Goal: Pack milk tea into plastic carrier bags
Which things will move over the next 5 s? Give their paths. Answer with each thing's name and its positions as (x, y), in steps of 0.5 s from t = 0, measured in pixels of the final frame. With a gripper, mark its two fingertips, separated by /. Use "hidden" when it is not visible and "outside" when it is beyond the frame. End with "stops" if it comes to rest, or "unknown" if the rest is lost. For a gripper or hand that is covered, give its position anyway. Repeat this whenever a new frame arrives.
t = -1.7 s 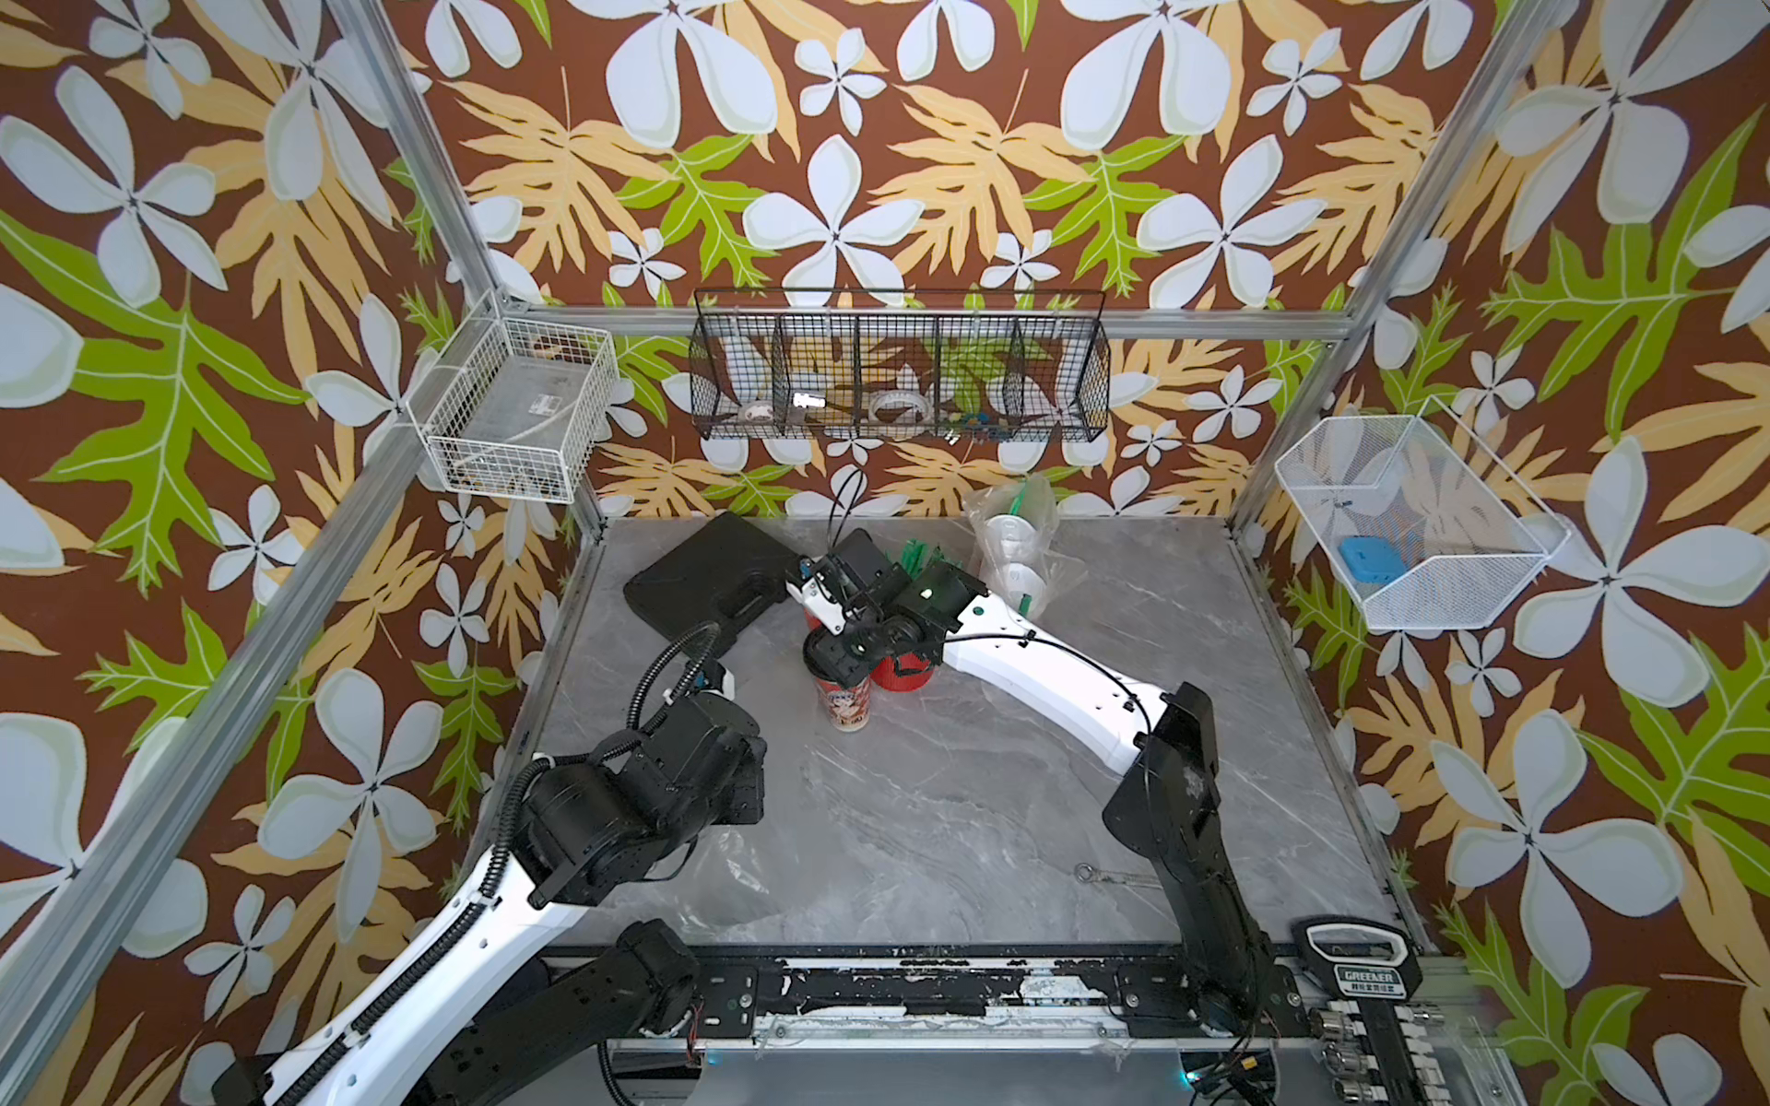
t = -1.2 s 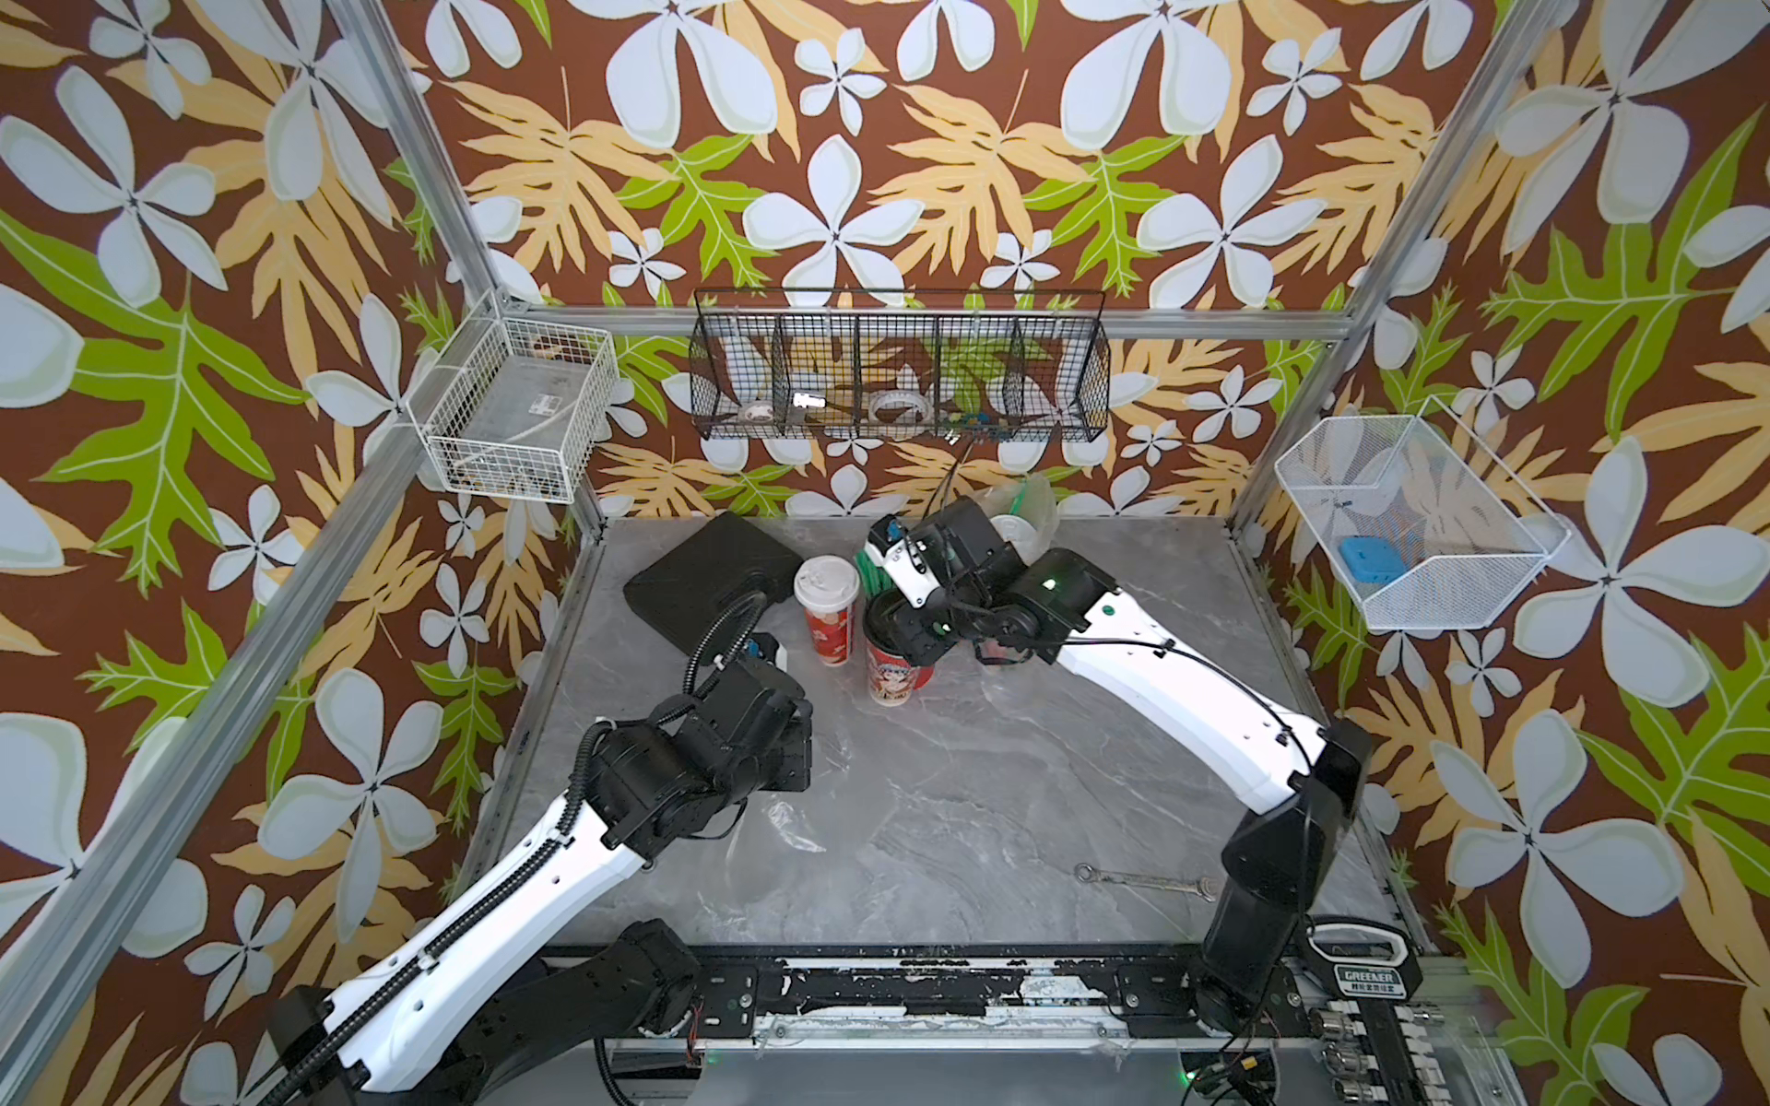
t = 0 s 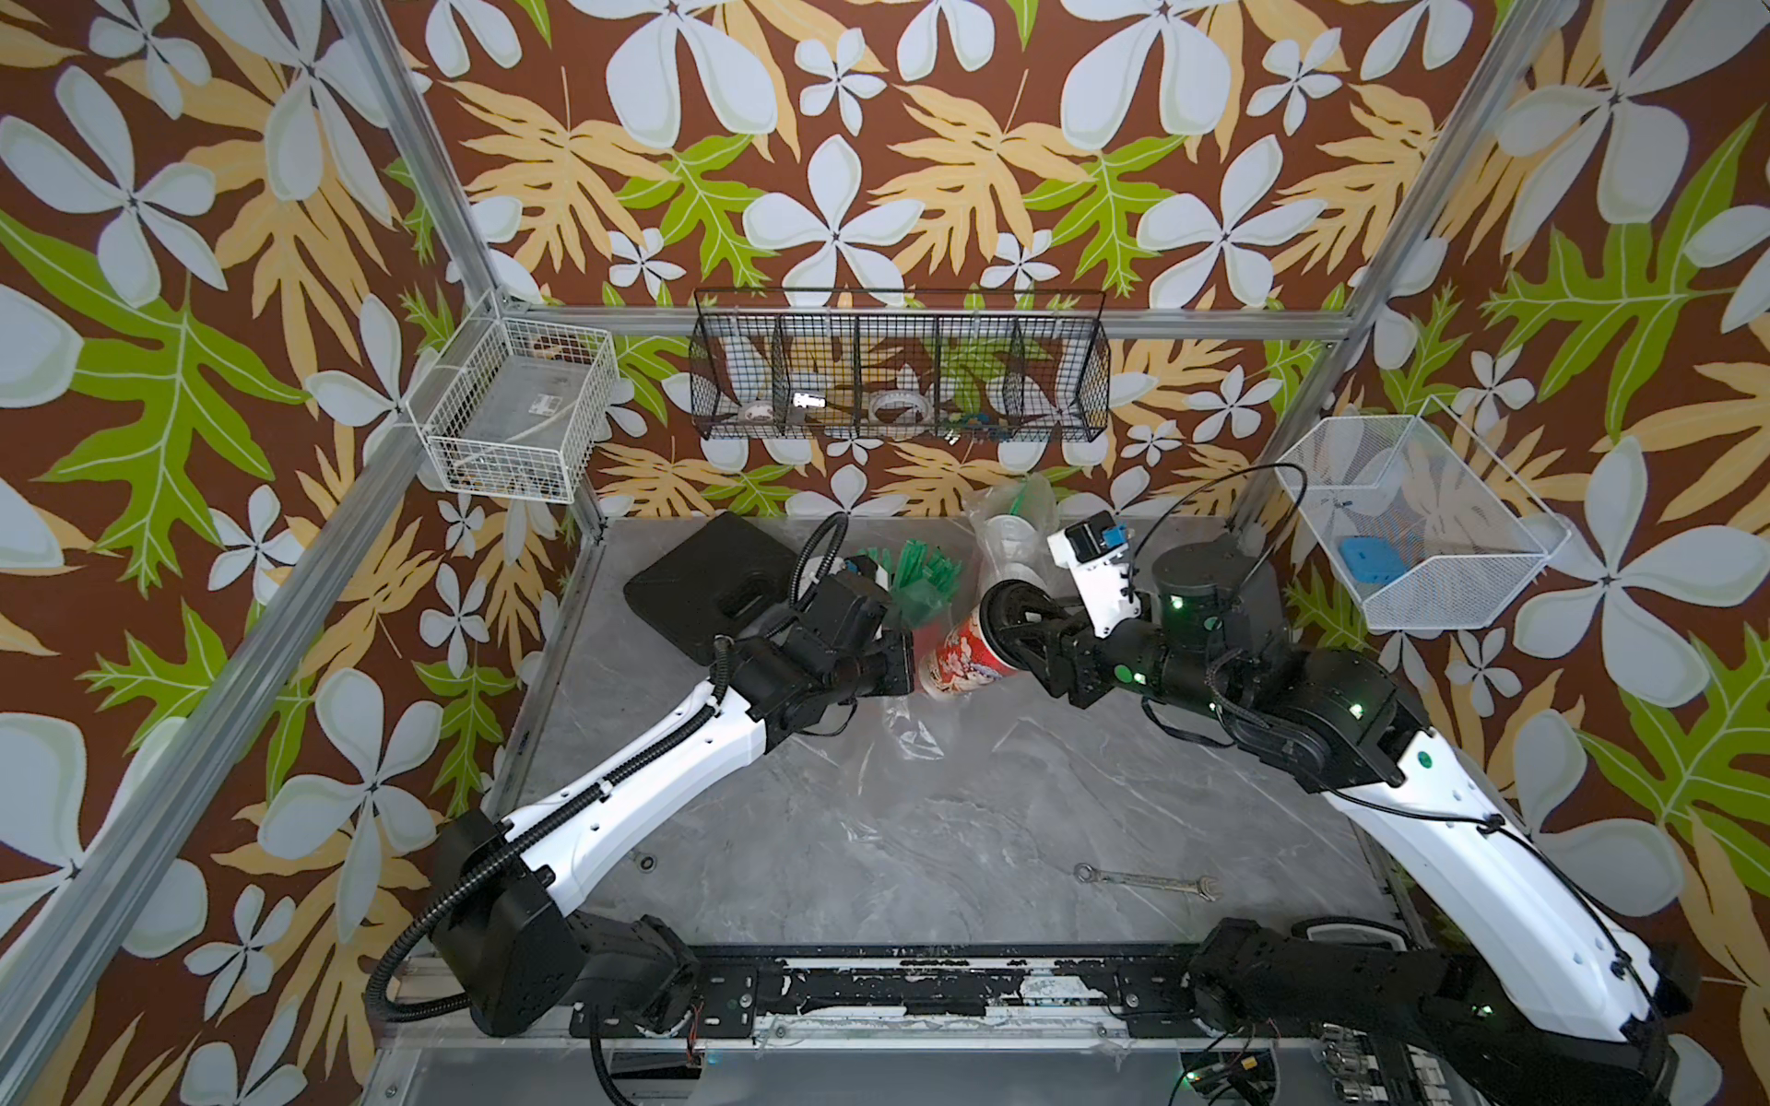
milk tea cup with black lid: (982, 639) (961, 662) (940, 686) (919, 701) (897, 722) (874, 737) (873, 759) (926, 796) (914, 816) stops
clear plastic carrier bag: (913, 686) (908, 688) (904, 691) (900, 698) (891, 707) (877, 717) (877, 737) (921, 774) (910, 788) stops
robot's left gripper: (905, 657)/(908, 657) (890, 646)/(893, 645) (891, 646)/(894, 645) (893, 646)/(897, 645) (896, 642)/(898, 641) (895, 640)/(898, 640) (893, 639)/(896, 638) (893, 657)/(896, 657) (888, 692)/(891, 691) (878, 707)/(880, 707) (863, 731)/(866, 730)
robot's right gripper: (1004, 634)/(1041, 613) (989, 654)/(1023, 635) (954, 669)/(986, 651) (929, 677)/(959, 662) (911, 689)/(939, 678) (897, 701)/(924, 691) (882, 722)/(910, 710) (918, 771)/(947, 750) (903, 813)/(954, 764) (892, 704)/(955, 656) (824, 567)/(884, 532)

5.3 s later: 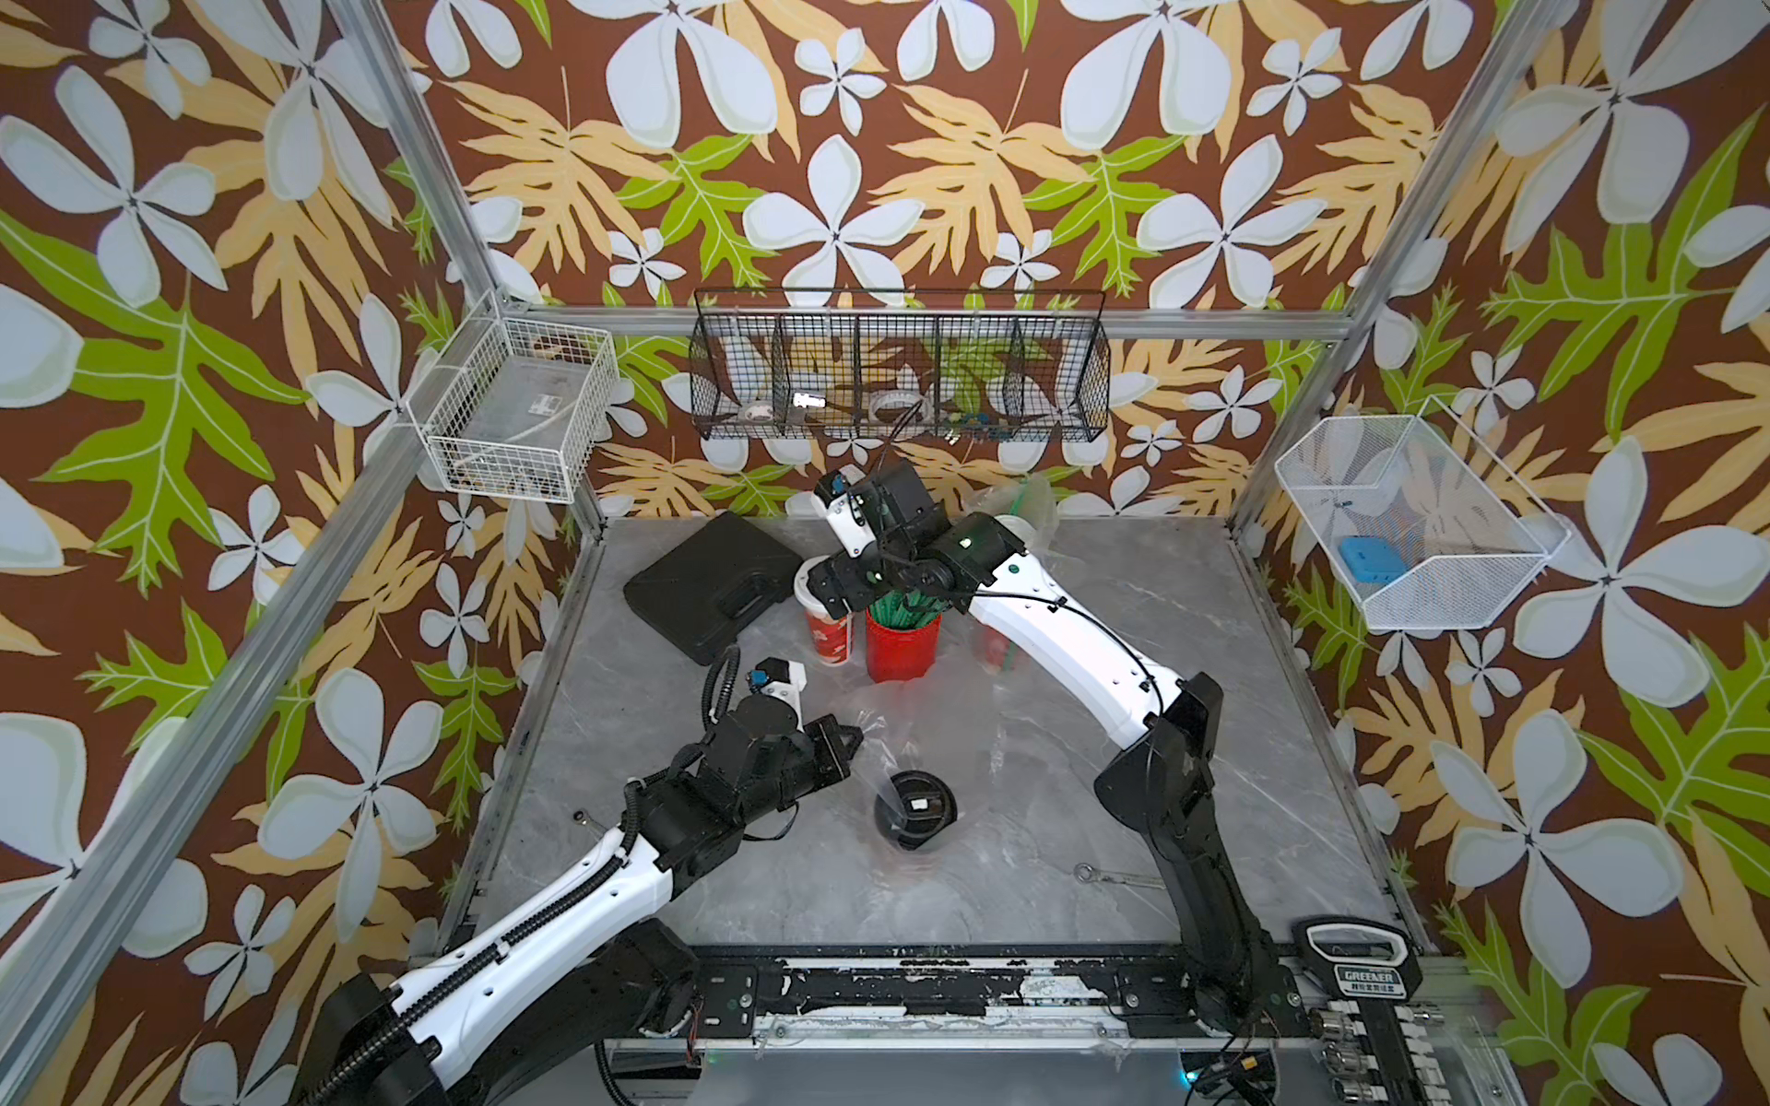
milk tea cup with white lid: (827, 608) (827, 608) (827, 608) (827, 608) (827, 609) (825, 611) (824, 611) (824, 599) (847, 575) (893, 571) (925, 617)
robot's right gripper: (809, 588)/(861, 554) (790, 599)/(838, 565) (799, 591)/(851, 560) (799, 585)/(846, 560) (799, 586)/(844, 562) (797, 589)/(838, 565) (799, 594)/(838, 568) (805, 581)/(841, 557) (822, 539)/(860, 514) (886, 531)/(928, 502) (919, 590)/(955, 557)

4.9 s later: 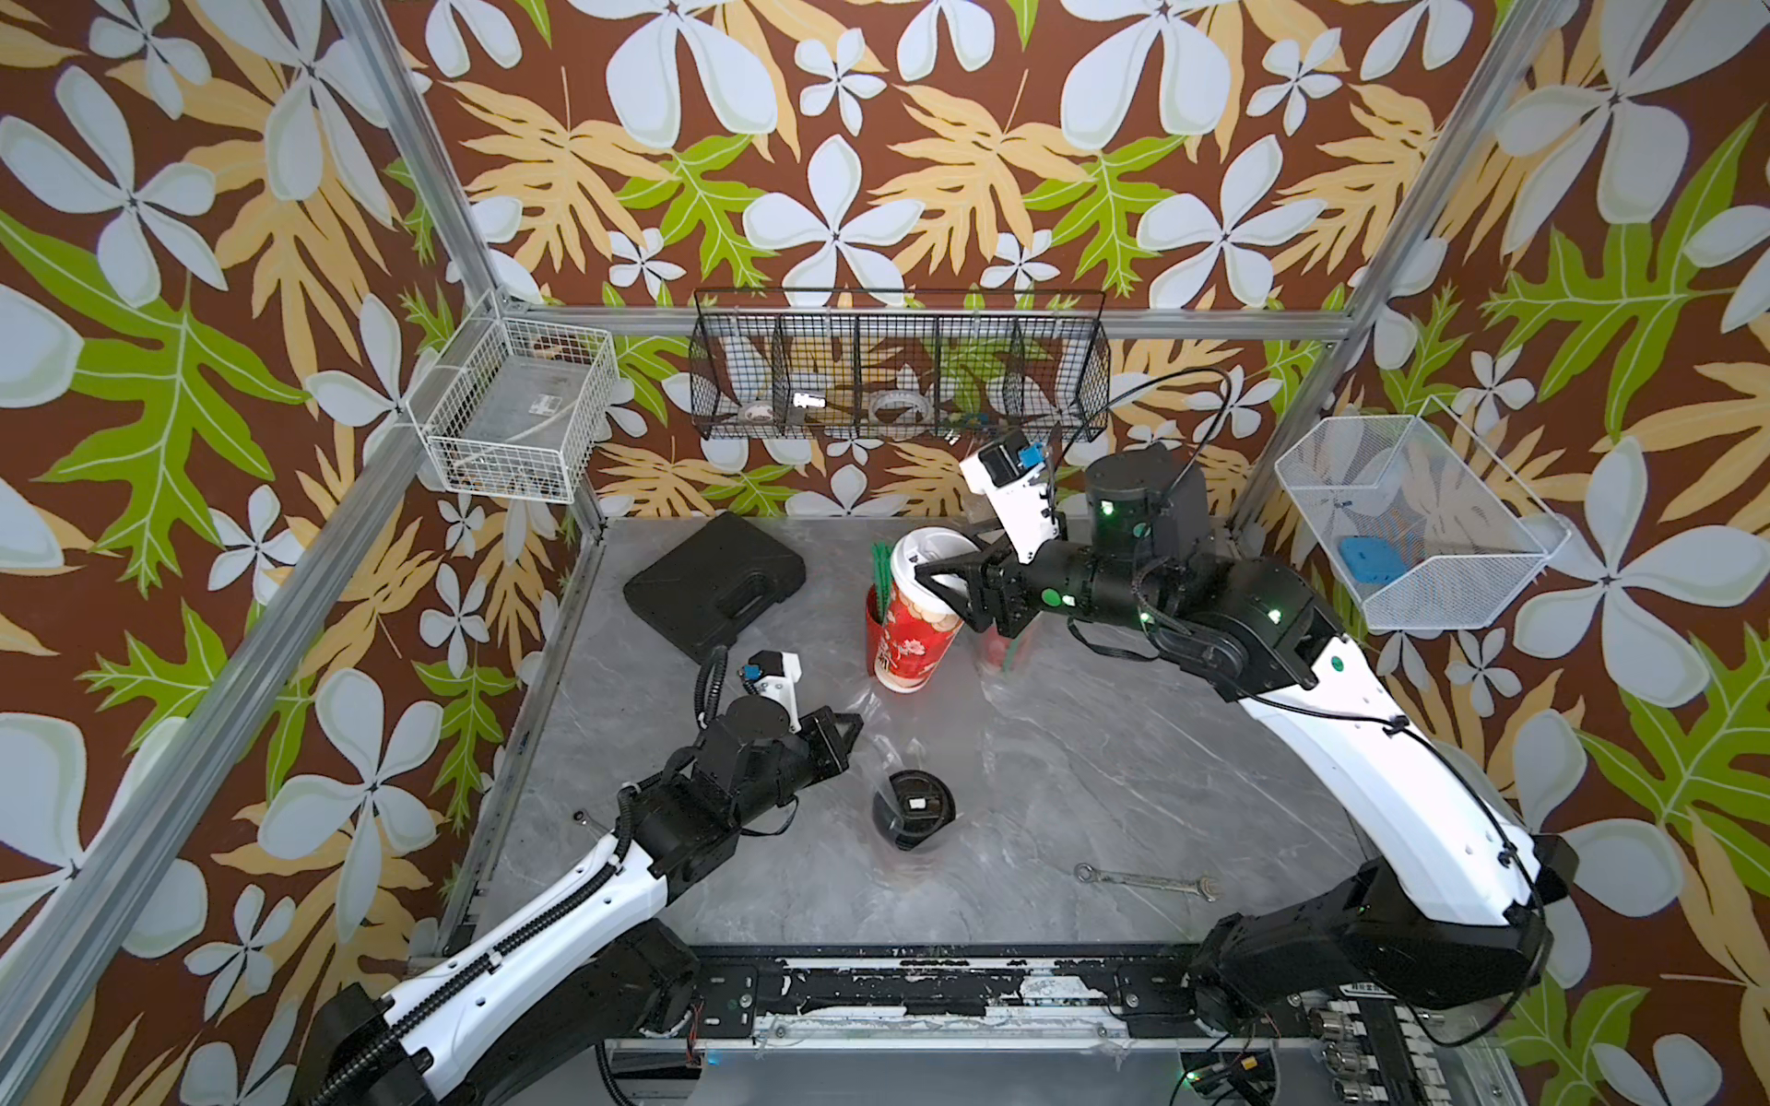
milk tea cup with white lid: (924, 608) (931, 650) (926, 678) (912, 685) (909, 694) (907, 714) (905, 734) stops
robot's right gripper: (917, 574)/(954, 543) (916, 645)/(949, 616) (904, 636)/(939, 609) (897, 660)/(931, 634) (892, 666)/(926, 642) (892, 691)/(923, 669) (890, 713)/(923, 689) (887, 733)/(927, 700) (891, 700)/(956, 654) (927, 749)/(992, 713) (922, 793)/(963, 777)

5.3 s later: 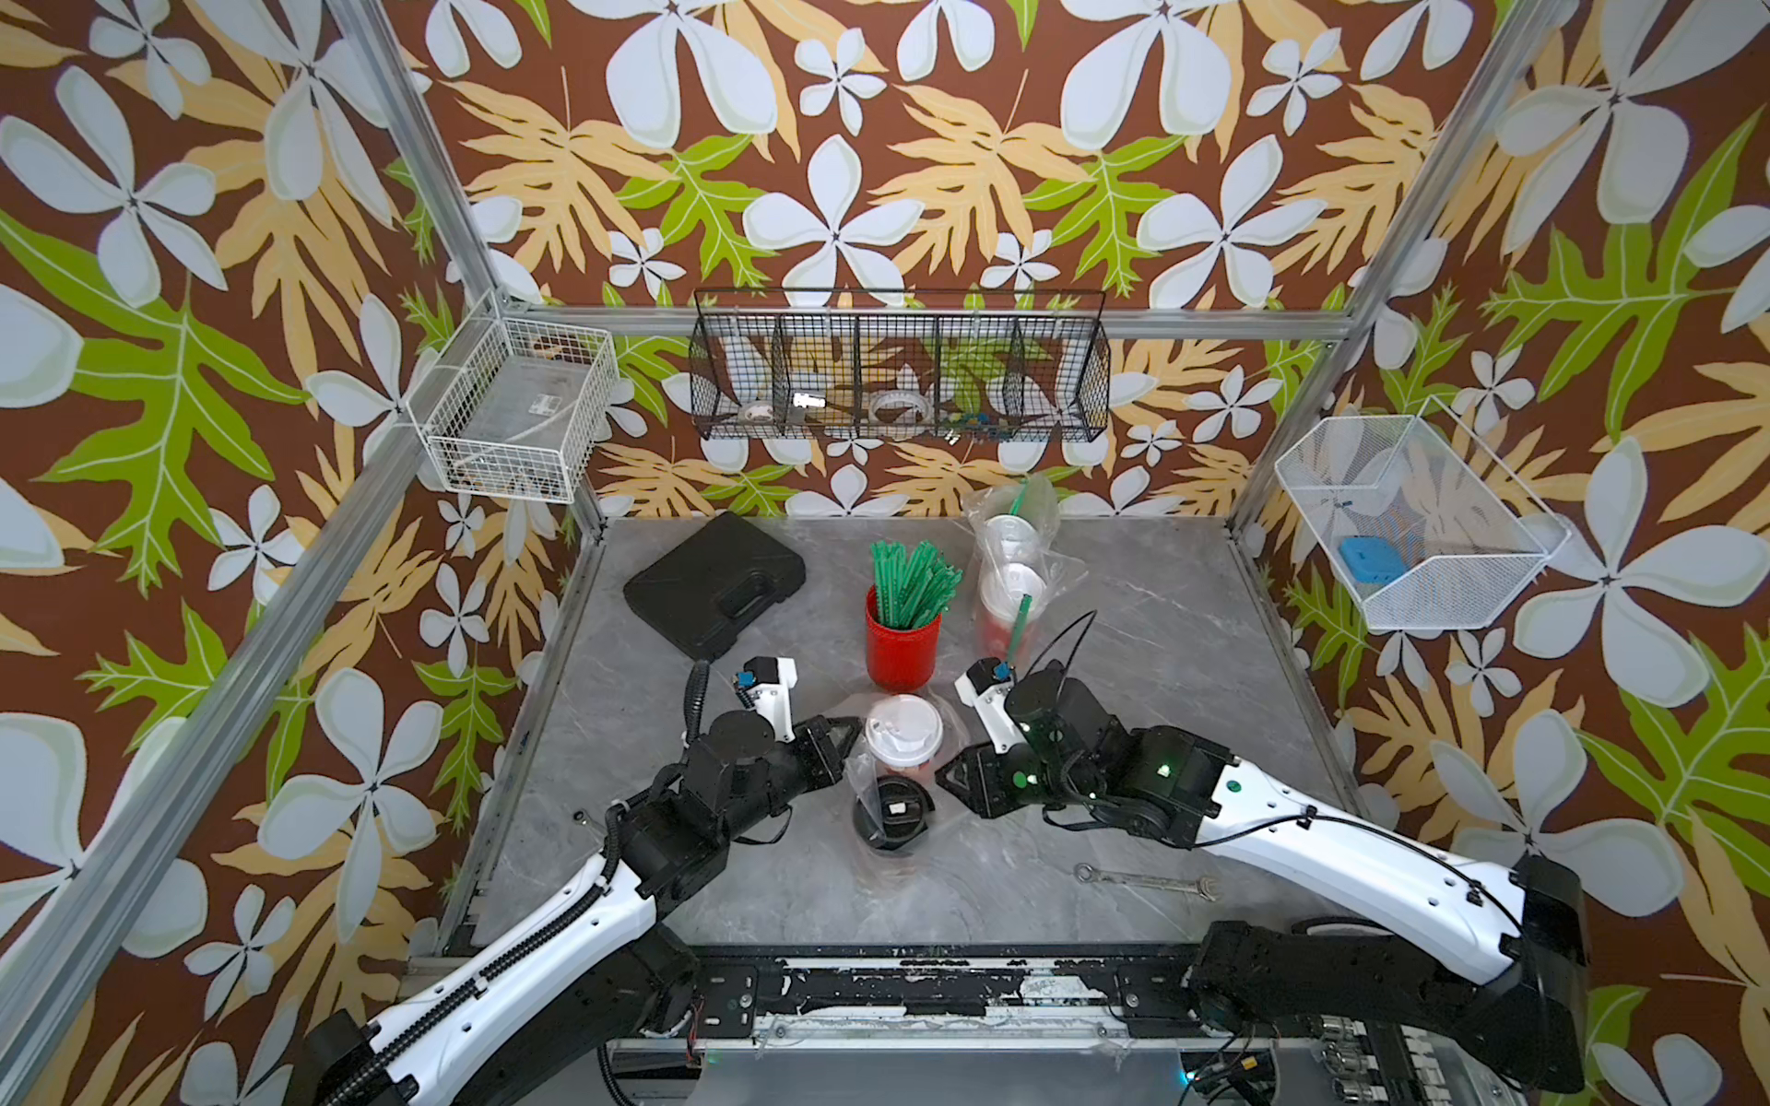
milk tea cup with black lid: (893, 824) (906, 820) (933, 811) (941, 799) stops
clear plastic carrier bag: (896, 791) (907, 790) (922, 783) (927, 770) stops
robot's right gripper: (937, 777)/(953, 773) (954, 746)/(956, 745) (983, 719)/(985, 719) (993, 721)/(994, 720) (967, 701)/(1024, 684) (913, 600)/(955, 582) (886, 630)/(918, 613) (897, 630)/(931, 613) (894, 626)/(926, 611) (903, 620)/(910, 616) (913, 594)/(914, 594)

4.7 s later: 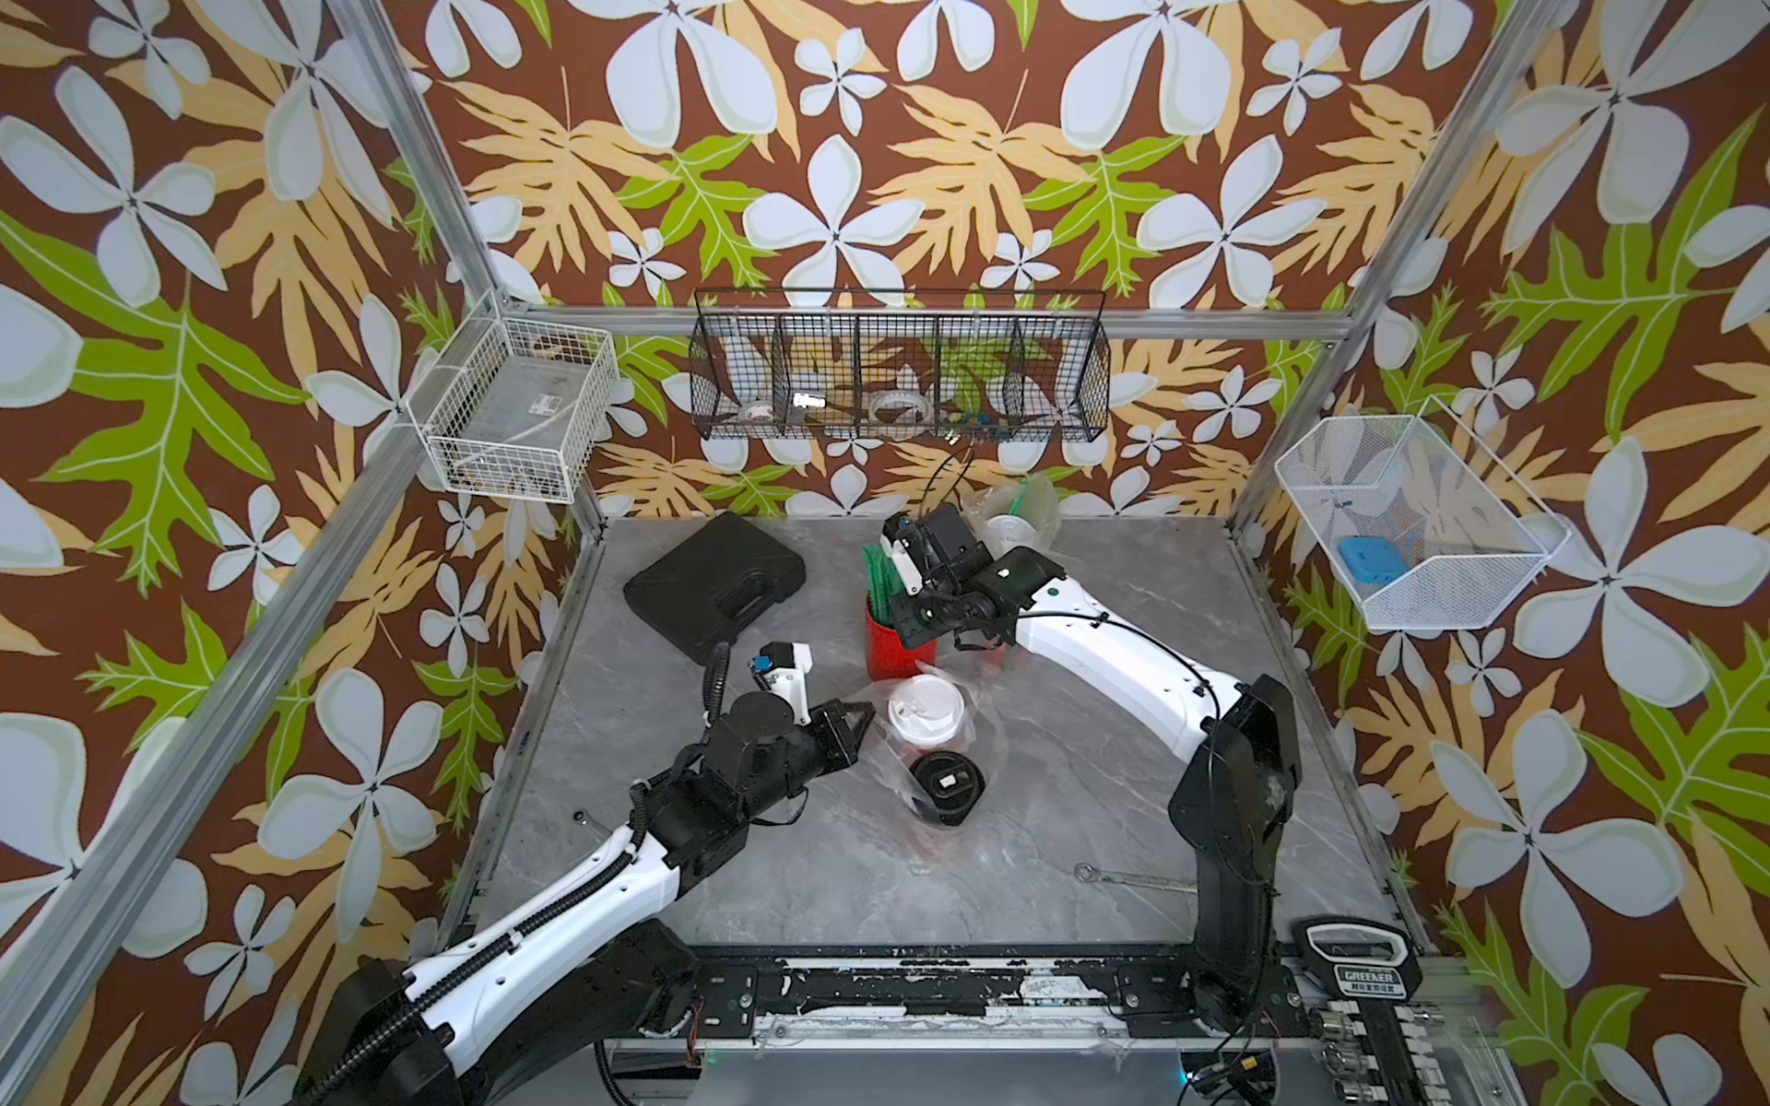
green straw: hidden (922, 607) (960, 600) (962, 668) (960, 730) (960, 756) (952, 769) (954, 782) (952, 793) (940, 800) (926, 807)
robot's right gripper: (905, 613)/(907, 612) (931, 579)/(933, 578) (995, 568)/(998, 567) (1000, 642)/(1002, 640) (1004, 698)/(1006, 697) (993, 725)/(994, 724) (987, 729)/(988, 727) (978, 744)/(980, 743) (962, 752)/(966, 746) (918, 751)/(921, 746) (882, 761)/(885, 758)

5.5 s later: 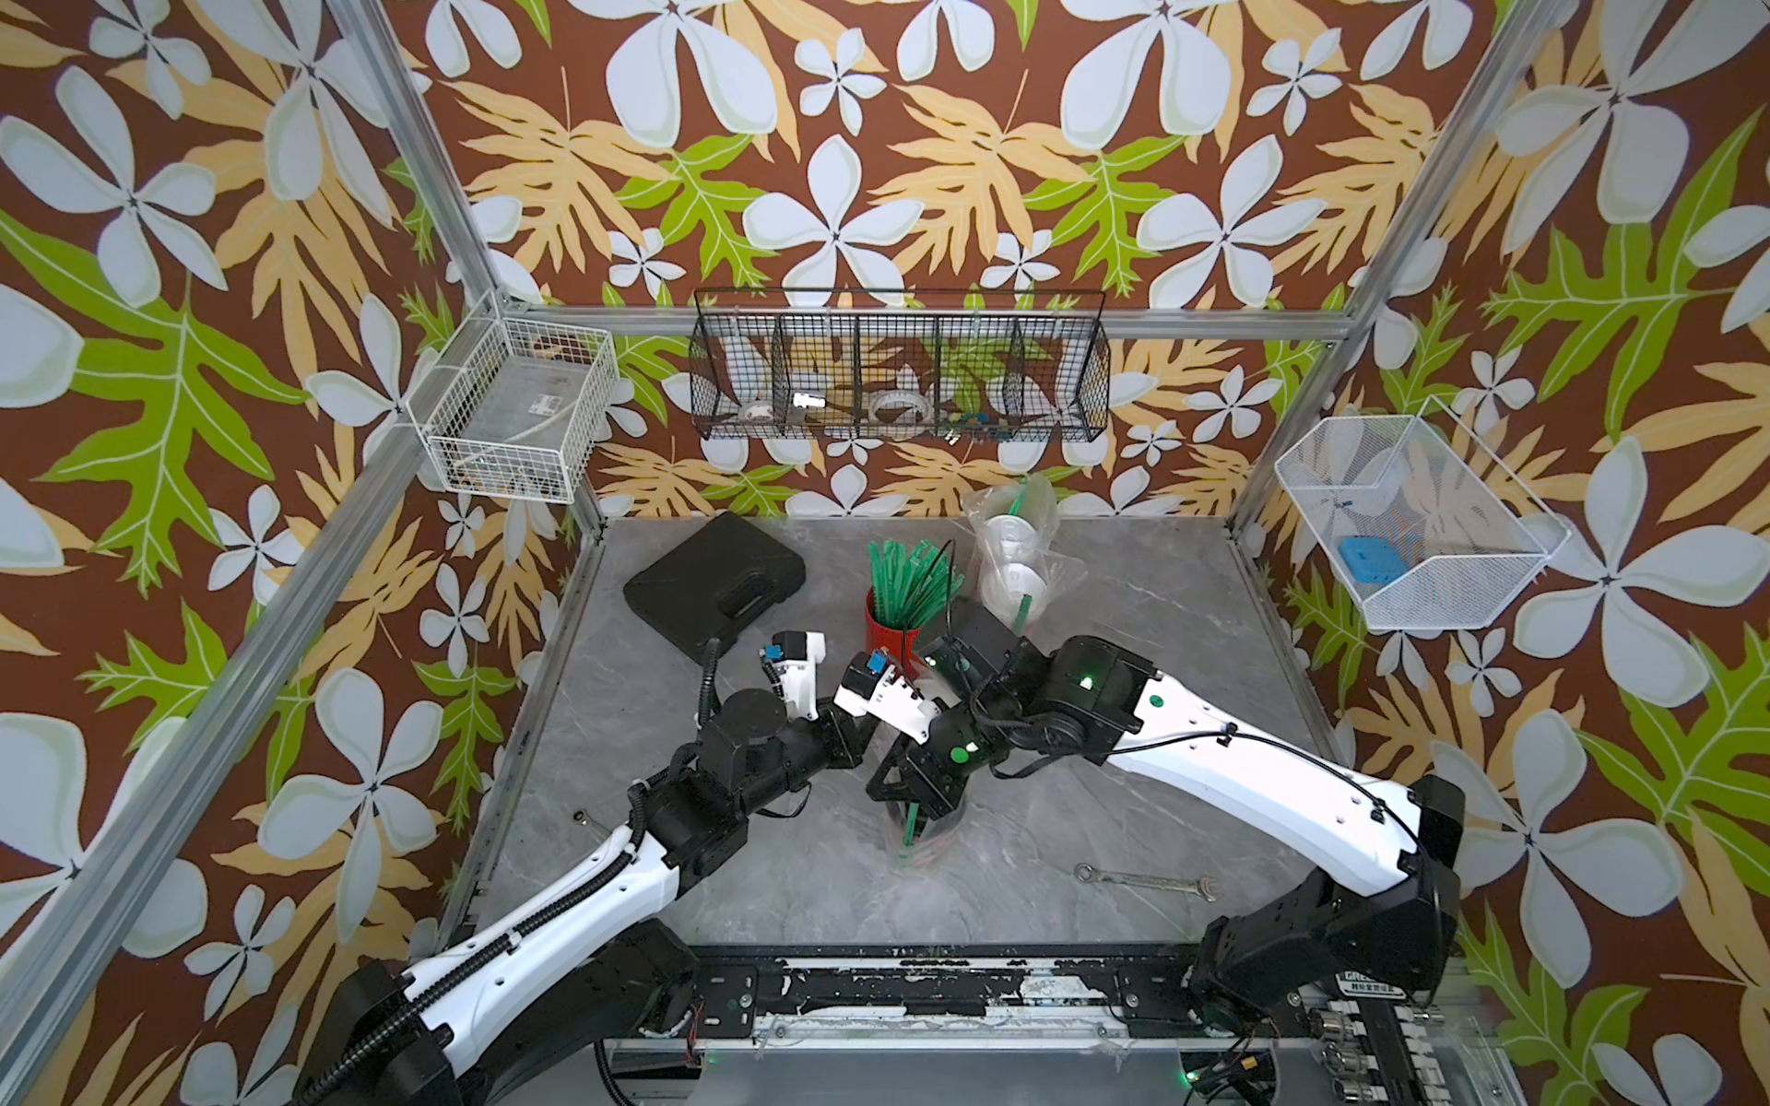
robot's right gripper: (871, 797)/(872, 795) (873, 831)/(874, 829) (872, 849)/(874, 845) (872, 755)/(889, 716) (915, 588)/(939, 577) (866, 580)/(888, 572) (854, 580)/(875, 572) (850, 577)/(866, 572) (840, 578)/(853, 572) (842, 579)/(852, 575) (856, 568)/(857, 567)

